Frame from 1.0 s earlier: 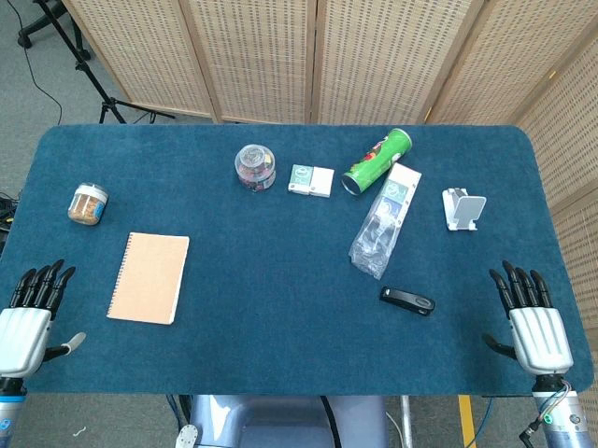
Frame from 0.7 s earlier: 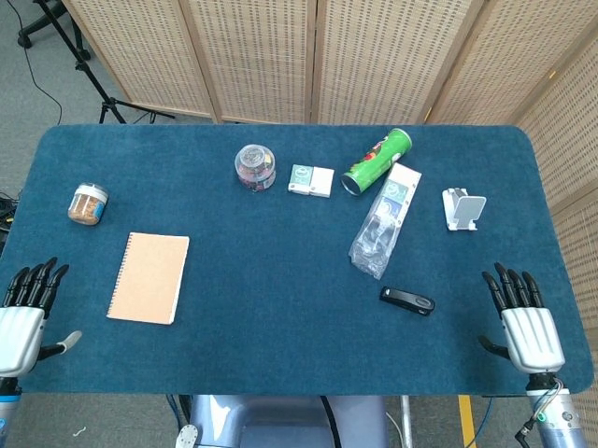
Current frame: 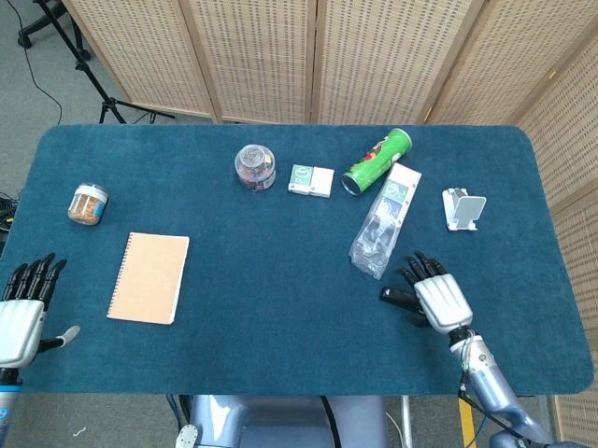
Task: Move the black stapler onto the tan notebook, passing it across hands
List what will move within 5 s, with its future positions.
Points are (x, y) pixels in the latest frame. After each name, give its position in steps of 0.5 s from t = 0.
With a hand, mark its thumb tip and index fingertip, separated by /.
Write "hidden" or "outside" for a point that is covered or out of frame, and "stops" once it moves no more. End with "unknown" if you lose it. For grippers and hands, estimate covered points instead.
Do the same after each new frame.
black stapler: (407, 301) (401, 298) (370, 286) (289, 291) (256, 298) (259, 302) (259, 302) (259, 302) (259, 302) (257, 300) (229, 281)
left robot hand: (77, 329)/(65, 260) (74, 327)/(61, 259) (76, 327)/(65, 259) (73, 325)/(59, 255) (68, 323)/(52, 253) (71, 323)/(57, 252) (113, 321)/(110, 253) (199, 326)/(210, 262) (246, 327)/(258, 268) (253, 311)/(259, 288) (225, 292)/(231, 271)
right robot hand: (410, 318)/(401, 270) (402, 304)/(395, 280) (372, 295)/(363, 272) (289, 301)/(278, 278) (254, 306)/(241, 283) (257, 305)/(240, 263) (370, 276)/(348, 226) (474, 312)/(472, 259) (484, 320)/(489, 264) stops

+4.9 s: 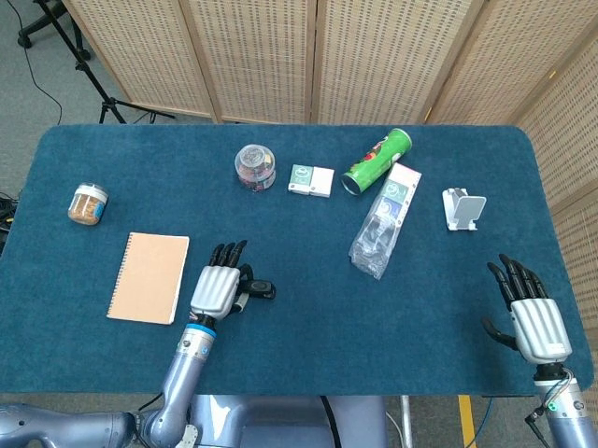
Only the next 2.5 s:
black stapler: (248, 287) (178, 265) (150, 273) (143, 283) stops
left robot hand: (244, 298)/(250, 276) (172, 276)/(179, 256) (145, 283)/(151, 264) (141, 293)/(148, 269) (132, 291)/(134, 242) (86, 304)/(73, 239)

